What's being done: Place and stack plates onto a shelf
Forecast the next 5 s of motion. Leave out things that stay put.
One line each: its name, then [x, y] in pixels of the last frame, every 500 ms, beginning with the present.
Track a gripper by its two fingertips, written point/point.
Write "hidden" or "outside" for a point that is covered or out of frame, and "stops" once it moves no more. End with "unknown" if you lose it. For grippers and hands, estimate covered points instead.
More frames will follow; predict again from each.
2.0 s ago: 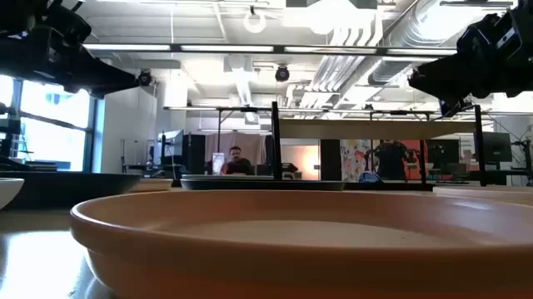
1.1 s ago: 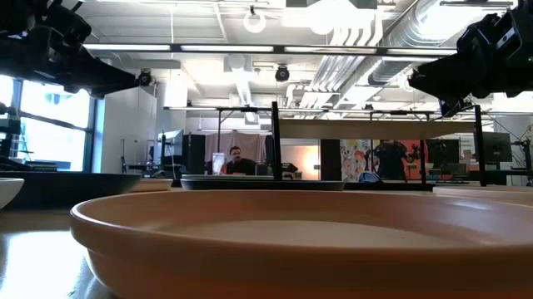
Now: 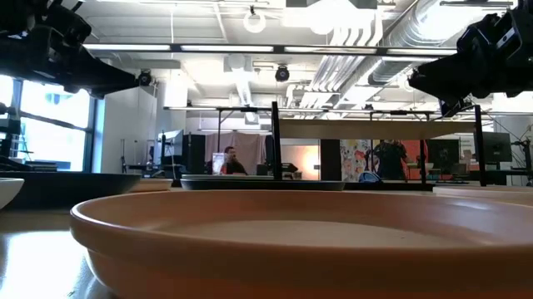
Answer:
robot's left gripper: [139, 82]/[135, 78] [139, 82]/[135, 76] [142, 69]/[141, 58] [143, 69]/[143, 58] [143, 64]/[143, 53] [125, 12]/outside outside [185, 2]/outside [188, 9]/[190, 1] stops
robot's right gripper: [417, 73]/[411, 83] [417, 73]/[411, 83] [417, 72]/[411, 83] [415, 72]/[410, 85] [416, 70]/[411, 84] outside/[420, 14] [420, 21]/[415, 33] [411, 43]/[406, 54] [438, 93]/[433, 101] [450, 122]/[441, 128] [444, 155]/[432, 156]

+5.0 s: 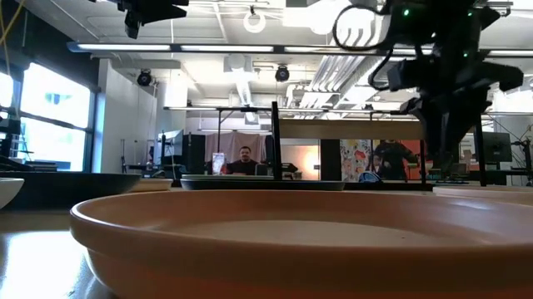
terracotta plate: [502, 199] [502, 199] [500, 196] [495, 191] [491, 186] [467, 166] [424, 115] [378, 48] [381, 42] [391, 68] [394, 96]
robot's left gripper: [187, 12]/[189, 3] [187, 12]/[189, 4] [187, 15]/[189, 6] [187, 16]/[189, 7] [187, 16]/[189, 7] [187, 16]/[189, 8] [187, 17]/[189, 8] [193, 28]/[195, 20] [197, 36]/[200, 29] [197, 34]/[200, 27] [199, 29]/[200, 20]
robot's right gripper: [444, 155]/[432, 156] [448, 191]/[435, 189] [450, 203]/[437, 200] [452, 203]/[451, 203] [454, 178]/[454, 178] [443, 148]/[443, 148] [430, 113]/[430, 113] [402, 48]/[402, 48] [412, 38]/[412, 38] [432, 64]/[432, 64] [429, 86]/[429, 86]

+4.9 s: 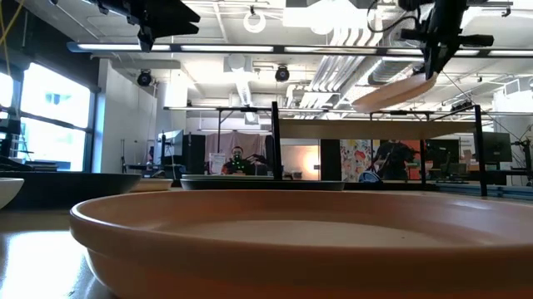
terracotta plate: [394, 93] [395, 106] [398, 107] [400, 106] [398, 106] [397, 106] [398, 106] [399, 105] [399, 108] [399, 117] [399, 117]
robot's right gripper: [429, 81]/[429, 81] [432, 97]/[432, 97] [433, 101]/[433, 101] [437, 99]/[437, 99] [434, 99]/[434, 99] [435, 98]/[435, 98] [435, 98]/[435, 98] [438, 97]/[438, 97] [435, 98]/[436, 98] [430, 99]/[434, 99] [413, 95]/[419, 95]

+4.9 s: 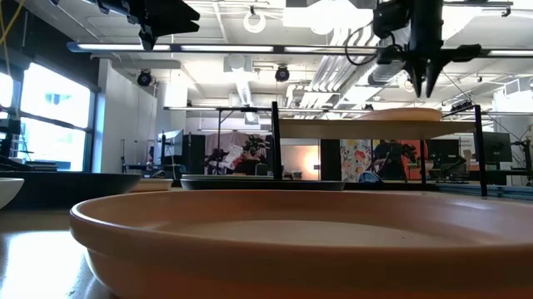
terracotta plate: [125, 187] [125, 187] [125, 187] [125, 187] [125, 187] [125, 187] [125, 187] [125, 187] [125, 187] [125, 187] [125, 173]
robot's left gripper: [199, 27]/[200, 18] [199, 27]/[200, 18] [199, 27]/[200, 18] [199, 27]/[200, 19] [178, 68]/[180, 61] [139, 109]/[144, 104] [127, 147]/[134, 147] [124, 165]/[131, 166] [123, 180]/[129, 181] [119, 189]/[123, 190] [122, 189]/[122, 189]
robot's right gripper: [419, 97]/[425, 97] [393, 90]/[398, 90] [391, 116]/[396, 116] [400, 117]/[405, 116] [392, 107]/[396, 108] [374, 96]/[377, 99] [370, 96]/[372, 98] [365, 96]/[367, 98] [361, 96]/[363, 98] stops

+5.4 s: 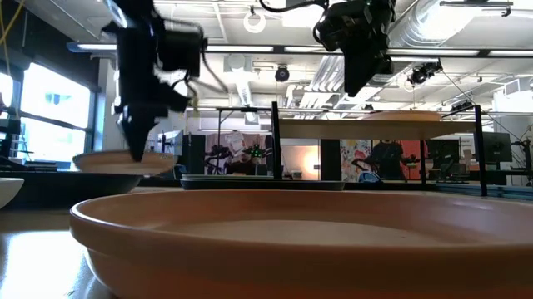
terracotta plate: [125, 163] [154, 112] [188, 65] [194, 44] [198, 50] [202, 51] [209, 47] [219, 41] [222, 41] [221, 45] [227, 50]
robot's left gripper: [139, 157]/[139, 157] [156, 101]/[156, 101] [160, 53]/[159, 53] [137, 35]/[137, 35] [130, 47]/[130, 47] [131, 48]/[131, 48] [145, 48]/[145, 48] [161, 46]/[161, 46] [164, 46]/[163, 47] [167, 52]/[163, 53] [169, 54]/[154, 56]
robot's right gripper: [349, 93]/[351, 96] [344, 92]/[346, 95] [341, 91]/[344, 94] [312, 64]/[324, 79] [264, 5]/[272, 22] outside/[278, 2] [268, 40]/[278, 52] [269, 45]/[279, 57] [274, 51]/[275, 52] [274, 52]/[274, 52] [279, 56]/[279, 56]

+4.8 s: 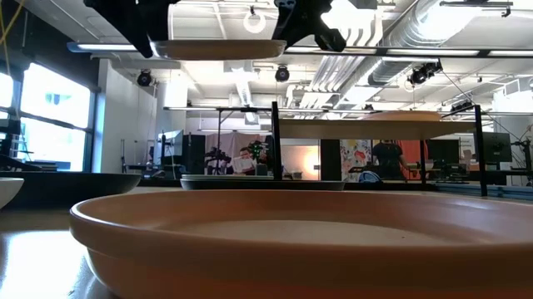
terracotta plate: [218, 49] [239, 51] [283, 62] [324, 73] [346, 85] [355, 88] [368, 93] [381, 97] [393, 106] [398, 111] [399, 111]
robot's left gripper: [164, 56]/[151, 57] [185, 31]/[173, 32] [195, 21]/[186, 23] [203, 38]/[199, 40] [182, 60]/[178, 64] [159, 57]/[157, 61] [149, 46]/[149, 49] stops
robot's right gripper: [274, 52]/[274, 52] [289, 66]/[289, 66] [315, 71]/[315, 71] [356, 72]/[356, 72] [377, 81]/[377, 81] [386, 80]/[386, 80] [401, 75]/[401, 75] [419, 94]/[419, 94] [429, 101]/[429, 101] [434, 107]/[434, 107] [436, 108]/[436, 108]

